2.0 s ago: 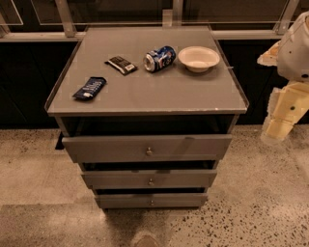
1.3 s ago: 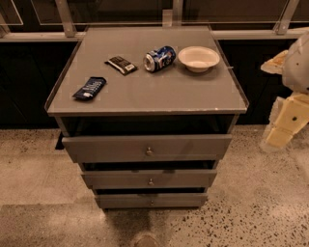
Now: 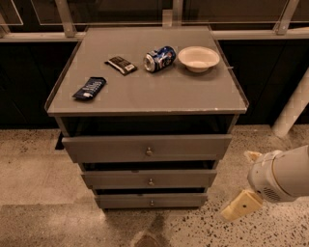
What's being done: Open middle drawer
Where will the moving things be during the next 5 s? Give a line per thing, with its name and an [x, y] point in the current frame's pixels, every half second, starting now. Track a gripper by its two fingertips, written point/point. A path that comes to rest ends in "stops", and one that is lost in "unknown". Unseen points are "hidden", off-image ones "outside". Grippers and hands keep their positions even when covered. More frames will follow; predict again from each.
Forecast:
robot gripper: [223, 217]/[245, 153] [216, 225]/[243, 165] [206, 232]/[233, 179] [198, 232]/[218, 188] [196, 223]/[207, 198] [199, 214]/[201, 207] [199, 211]/[200, 209] [192, 206]/[193, 203] [188, 194]/[189, 192] [186, 185]/[188, 182] [185, 182]/[187, 179]

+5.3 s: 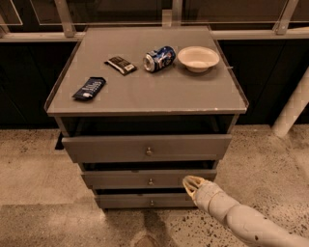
robot gripper: [183, 180]/[186, 178] [184, 173]/[187, 171] [186, 168]/[190, 166] [188, 164]/[191, 161] [188, 161]/[192, 158] [186, 162]/[190, 159] [184, 161]/[188, 159] [182, 161]/[186, 159] [180, 164]/[183, 161] [180, 166]/[182, 163] [180, 168]/[182, 165]

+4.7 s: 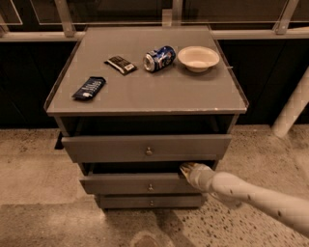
gray drawer with metal knob: [149, 179] [149, 180] [149, 182] [149, 188] [148, 192] [148, 193] [148, 196] stops
robot gripper: [180, 167]/[182, 165] [180, 170]/[182, 167] [179, 175]/[181, 172] [180, 186]/[182, 184] [179, 190]/[180, 187] [178, 195]/[180, 193] [179, 200]/[180, 197] [182, 198]/[183, 195] [184, 193]/[186, 190] [184, 194]/[186, 190] [178, 205]/[196, 182]

